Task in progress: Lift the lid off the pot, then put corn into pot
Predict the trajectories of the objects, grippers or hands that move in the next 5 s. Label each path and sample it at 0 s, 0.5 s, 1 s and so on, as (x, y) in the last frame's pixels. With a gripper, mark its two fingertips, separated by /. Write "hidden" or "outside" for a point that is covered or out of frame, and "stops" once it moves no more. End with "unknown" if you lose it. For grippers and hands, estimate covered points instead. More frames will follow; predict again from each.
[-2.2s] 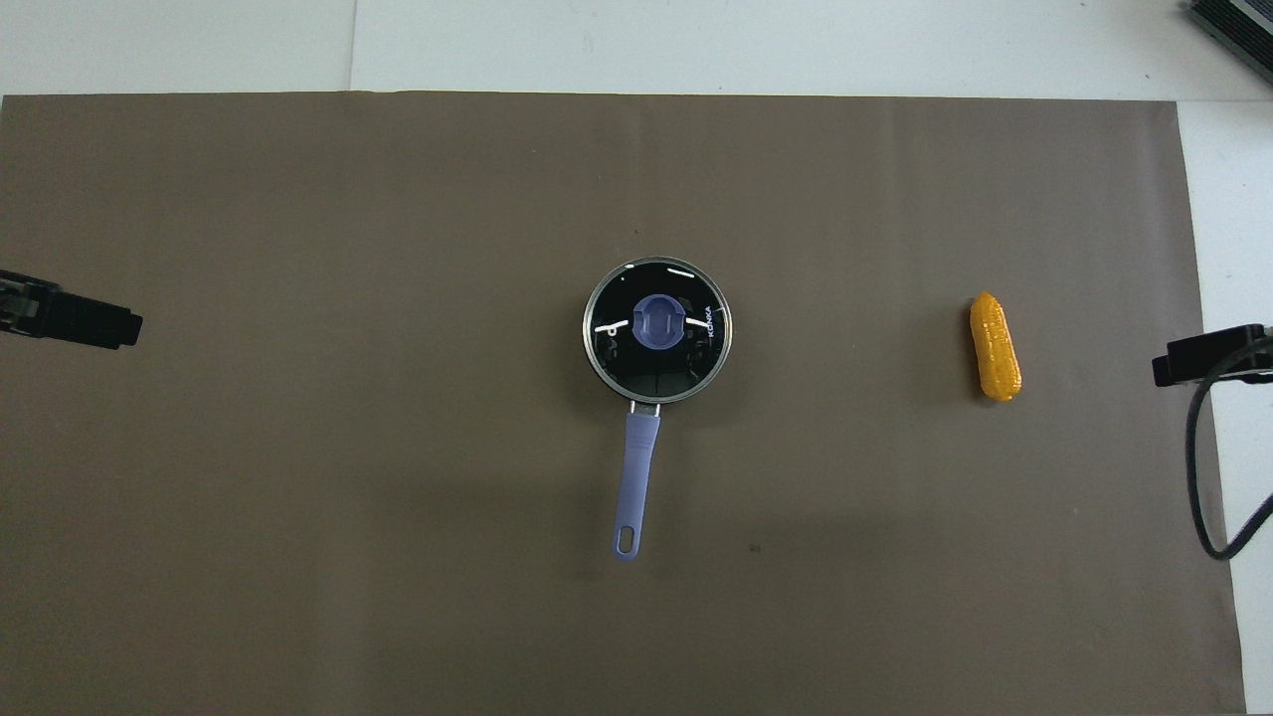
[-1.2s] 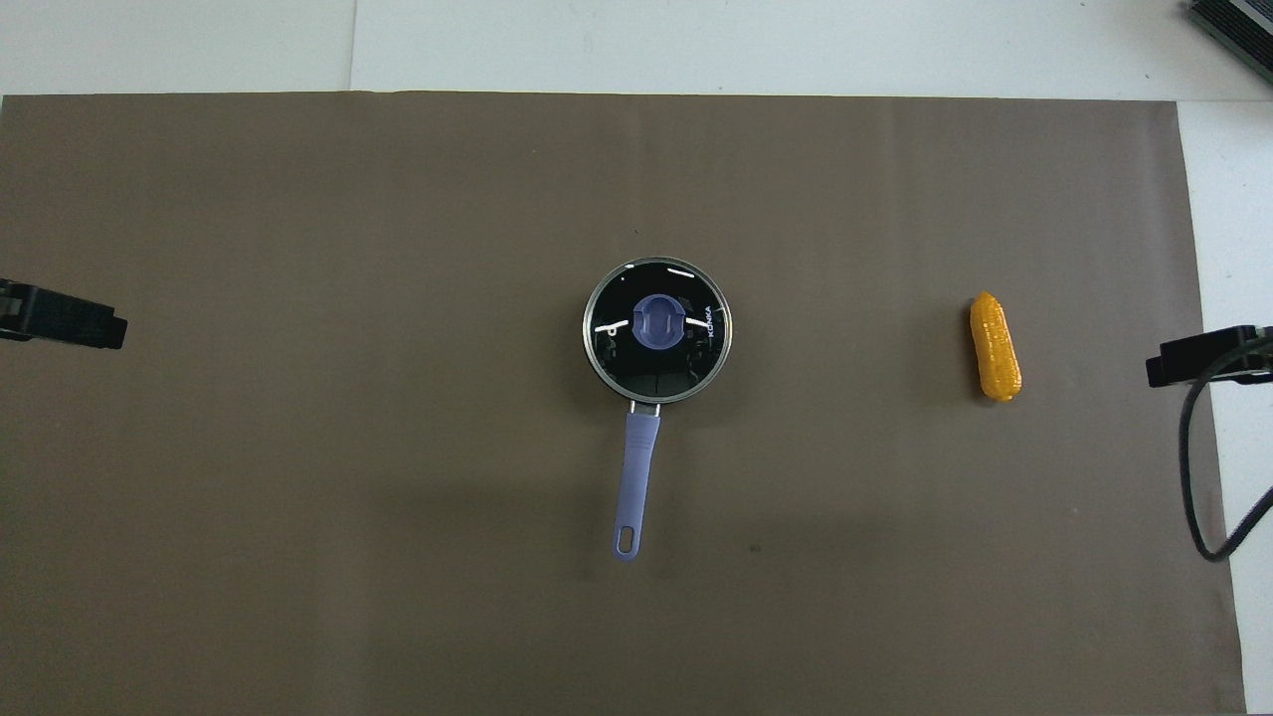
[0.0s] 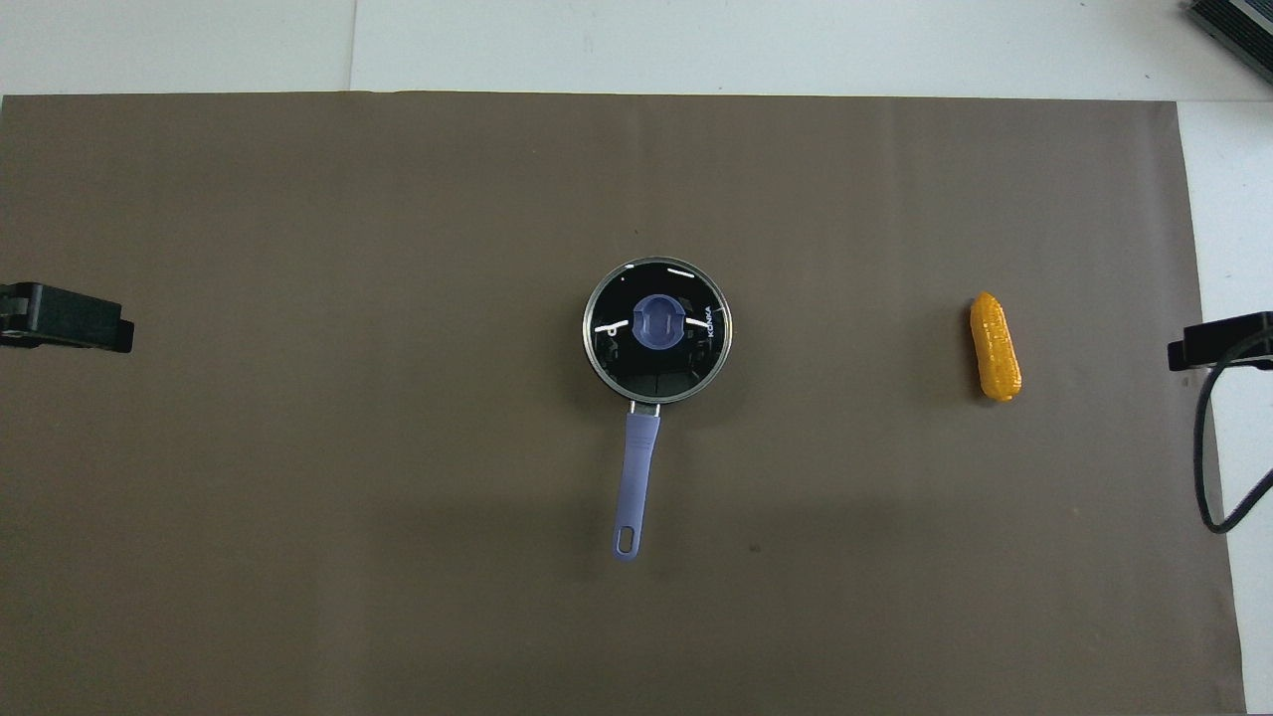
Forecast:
yellow corn cob: (994, 346) (994, 346) (994, 346) (994, 346) (994, 346) (994, 346) (1017, 328) (1077, 317) (1140, 332) (1128, 365) (1108, 367)
robot's left gripper: (108, 338)/outside (138, 326)/(9, 320) (253, 289)/(132, 270) (432, 287)/(326, 263) (577, 303)/(482, 292) (677, 306)/(591, 305) (681, 301)/(601, 299) (691, 305)/(612, 301) (697, 323)/(622, 319) (682, 322)/(632, 319) (679, 321)/(629, 319)
robot's right gripper: outside/(1179, 355) (1202, 349)/(1104, 347) (1082, 312)/(1006, 315) (1039, 316)/(971, 323) (1031, 338)/(965, 345) (1029, 343)/(965, 349) (1021, 321)/(993, 324) (1087, 318)/(1054, 319) (1156, 327)/(1118, 328) (1140, 363)/(1102, 364) (1131, 365)/(1093, 365)

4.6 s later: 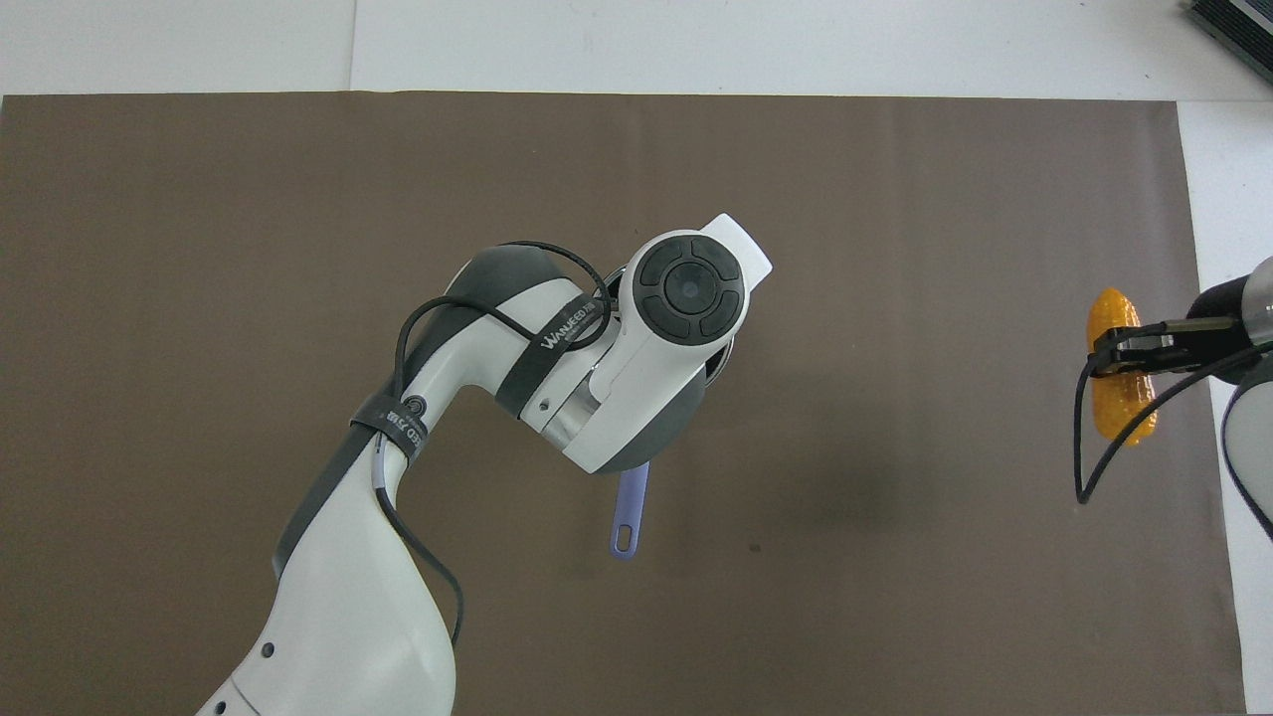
glass lid with blue knob: (656, 330) (646, 329) (629, 327) (469, 299) (333, 284) (249, 286) (232, 294) (243, 301) (250, 310) stops
yellow corn cob: (1122, 366) (1107, 367) (1086, 366) (958, 333) (763, 317) (673, 314) (657, 325) (650, 335) (650, 338) (656, 339) (660, 340)
robot's left gripper: (682, 322)/(632, 320) (679, 320)/(629, 318) (641, 322)/(586, 322) (475, 284)/(421, 288) (330, 271)/(278, 269) (228, 279)/(179, 275) (233, 286)/(186, 280) (243, 295)/(198, 287) (249, 306)/(204, 299) (253, 287)/(180, 274) (208, 254)/(121, 235)
robot's right gripper: (1134, 364)/(1096, 365) (1131, 365)/(1092, 365) (1099, 364)/(1061, 366) (970, 329)/(935, 332) (753, 324)/(722, 316) (687, 314)/(659, 302) (666, 332)/(638, 321) (662, 341)/(634, 332) (664, 342)/(636, 333) (684, 342)/(627, 325) (795, 310)/(724, 297)

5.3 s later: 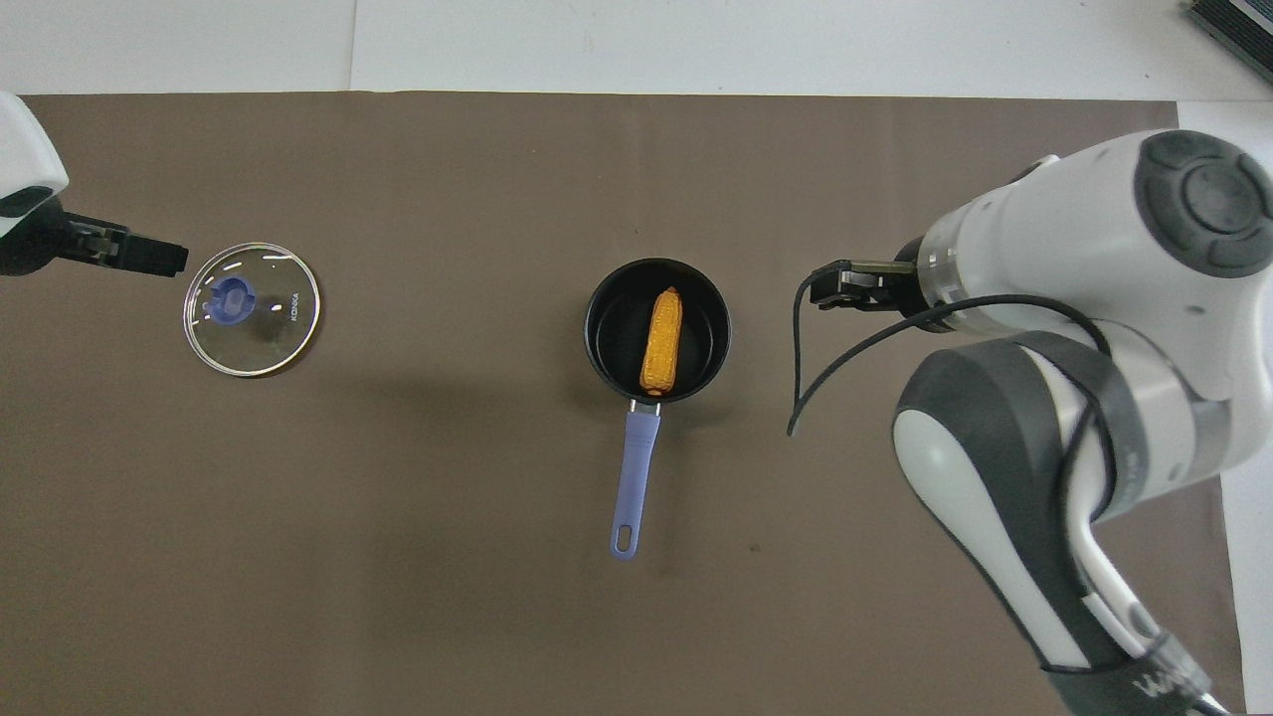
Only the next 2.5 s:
robot's left gripper: (164, 259)/(67, 235) (107, 285)/outside (75, 313)/outside (59, 335)/outside (53, 349)/outside (51, 359)/outside
robot's right gripper: (912, 310)/(832, 300) (1113, 330)/(1010, 325) (1246, 342)/(1130, 344) (1255, 346)/(1137, 350) (1265, 373)/(1148, 372) (1265, 369)/(1147, 369)

